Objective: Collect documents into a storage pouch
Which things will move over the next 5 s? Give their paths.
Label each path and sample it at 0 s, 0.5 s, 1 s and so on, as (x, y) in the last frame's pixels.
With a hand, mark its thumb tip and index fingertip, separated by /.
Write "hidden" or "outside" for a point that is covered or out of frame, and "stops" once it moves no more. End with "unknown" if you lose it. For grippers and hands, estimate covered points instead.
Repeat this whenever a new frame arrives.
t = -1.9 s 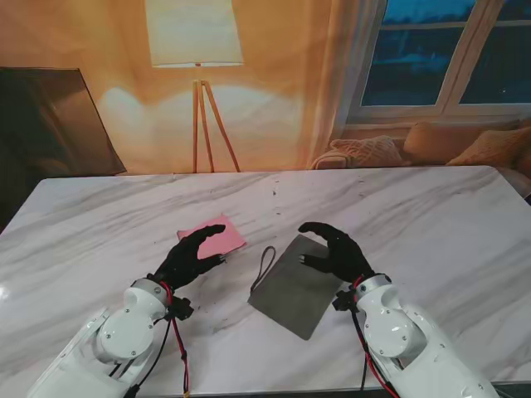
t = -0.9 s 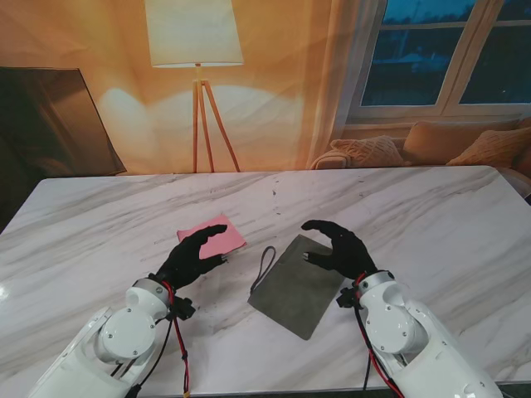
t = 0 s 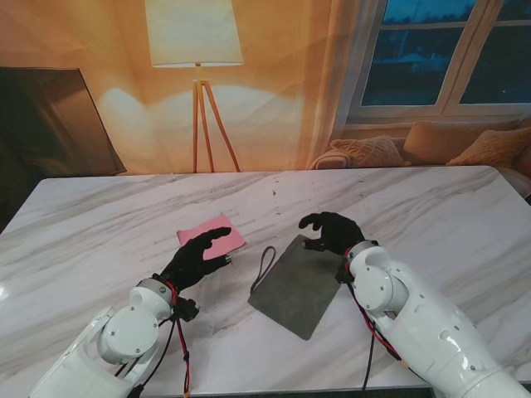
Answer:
left robot hand: (229, 260)/(230, 230) (230, 260)/(231, 230) (231, 260)/(232, 231) (231, 260)/(231, 231) (231, 260)/(232, 231) (233, 260)/(235, 231) (235, 261)/(237, 233) (238, 262)/(240, 235) (241, 263)/(243, 236) (250, 263)/(254, 238) (267, 265)/(272, 242)
right robot hand: (304, 244)/(300, 226) (298, 246)/(296, 229) (292, 247)/(291, 232) (289, 246)/(289, 235) (294, 249)/(291, 239) (302, 253)/(295, 240) (305, 253)/(301, 242) (308, 254)/(305, 242) (311, 252)/(308, 241) stops

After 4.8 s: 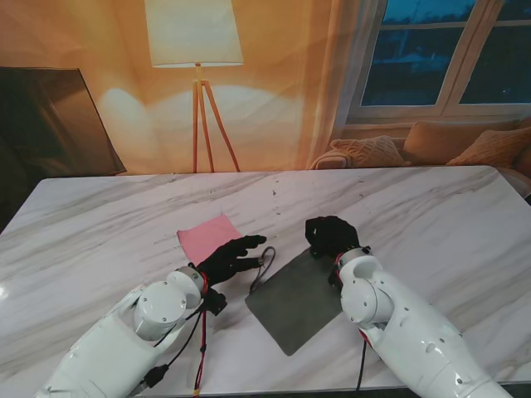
grey zippered pouch with wrist strap: (302, 294) (302, 295) (302, 296) (302, 296) (301, 295) (295, 288) (288, 280) (281, 272) stops
left robot hand: (261, 262)/(265, 239) (276, 269)/(282, 247) (282, 274)/(290, 259) (283, 279)/(287, 266) (283, 274)/(285, 261) (279, 265)/(282, 252) (275, 256)/(281, 244) (272, 247)/(279, 237) (259, 237)/(267, 227) (233, 233)/(239, 215) (221, 250)/(224, 231)
right robot hand: (313, 252)/(309, 240) (314, 259)/(309, 242) (314, 263)/(307, 245) (313, 264)/(306, 244) (309, 253)/(304, 235) (307, 252)/(302, 232) (305, 250)/(300, 234) (303, 252)/(301, 235) (304, 257)/(302, 239) (307, 259)/(305, 242) (310, 259)/(307, 242)

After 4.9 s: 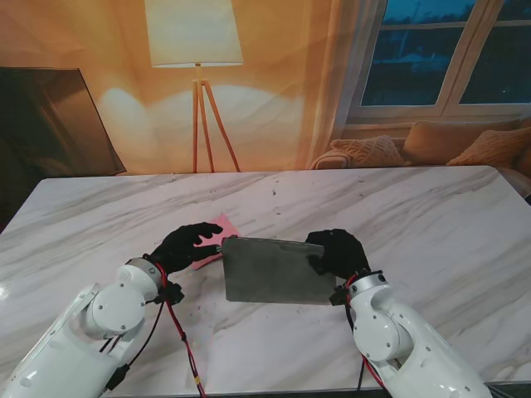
left robot hand: (219, 249)/(222, 230) (233, 257)/(236, 237) (236, 252)/(244, 238) (239, 252)/(246, 240) (241, 253)/(247, 241) (244, 254)/(249, 242) (247, 254)/(252, 241) (251, 255)/(254, 241) stops
right robot hand: (309, 259)/(307, 242) (311, 259)/(308, 243) (314, 257)/(309, 243) (314, 260)/(309, 246) (310, 245)/(307, 235) (280, 238)/(271, 227) (264, 235)/(254, 222) (260, 240)/(257, 233) (262, 240)/(260, 235) (259, 238)/(255, 227) (257, 242)/(254, 234)

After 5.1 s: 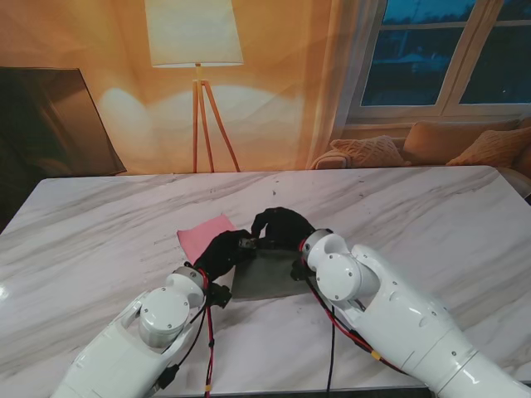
right robot hand: (256, 243)/(254, 235) (258, 242)/(256, 235) (261, 242)/(257, 235) (258, 240)/(255, 232) (257, 239)/(254, 231) (257, 240)/(255, 233) (257, 241)/(257, 234) (258, 244)/(258, 236) (259, 247)/(259, 237) (259, 243)/(260, 234) (262, 235)/(261, 226)

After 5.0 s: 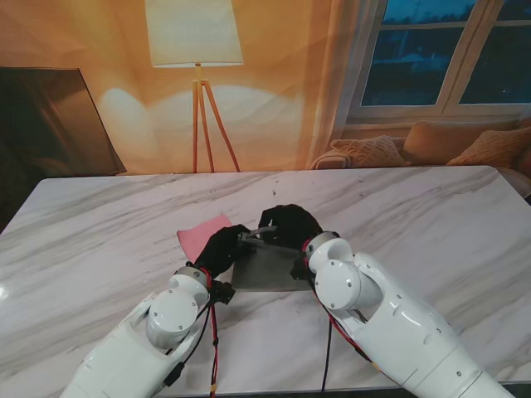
left robot hand: (254, 249)/(252, 234) (256, 247)/(255, 231) (255, 245)/(254, 231) (247, 243)/(246, 229) (243, 242)/(241, 227) (241, 243)/(240, 228) stops
right robot hand: (262, 235)/(261, 226) (268, 233)/(267, 224) (277, 232)/(275, 223) (297, 231)/(296, 221) (340, 231)/(340, 222) (354, 237)/(352, 227) (347, 243)/(343, 230) (337, 243)/(327, 226) (328, 246)/(316, 230) (321, 254)/(313, 239) (317, 259)/(317, 242)

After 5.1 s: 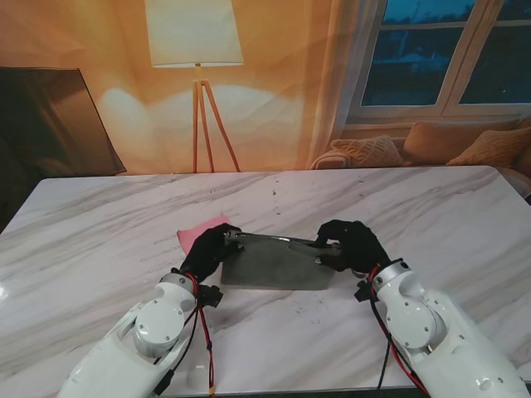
grey zippered pouch with wrist strap: (279, 263) (279, 265) (287, 262) (294, 260) (297, 258) (298, 257) (300, 259) (295, 258) (290, 258) (286, 260) (286, 261)
left robot hand: (241, 246)/(241, 231) (241, 249)/(243, 234) (241, 249)/(242, 233) (240, 248)/(241, 234) (238, 246)/(242, 237) (238, 246)/(241, 232) (241, 249)/(241, 222) (246, 247)/(248, 219) (252, 246)/(256, 215) (249, 250)/(256, 234) (251, 250)/(260, 235)
right robot hand: (317, 260)/(318, 243) (312, 269)/(312, 246) (319, 259)/(316, 239) (327, 253)/(321, 236) (332, 259)/(325, 238) (332, 263)/(326, 238) (330, 259)/(325, 238) (325, 256)/(320, 237) (319, 253)/(314, 236) (318, 253)/(311, 235) (324, 254)/(311, 236)

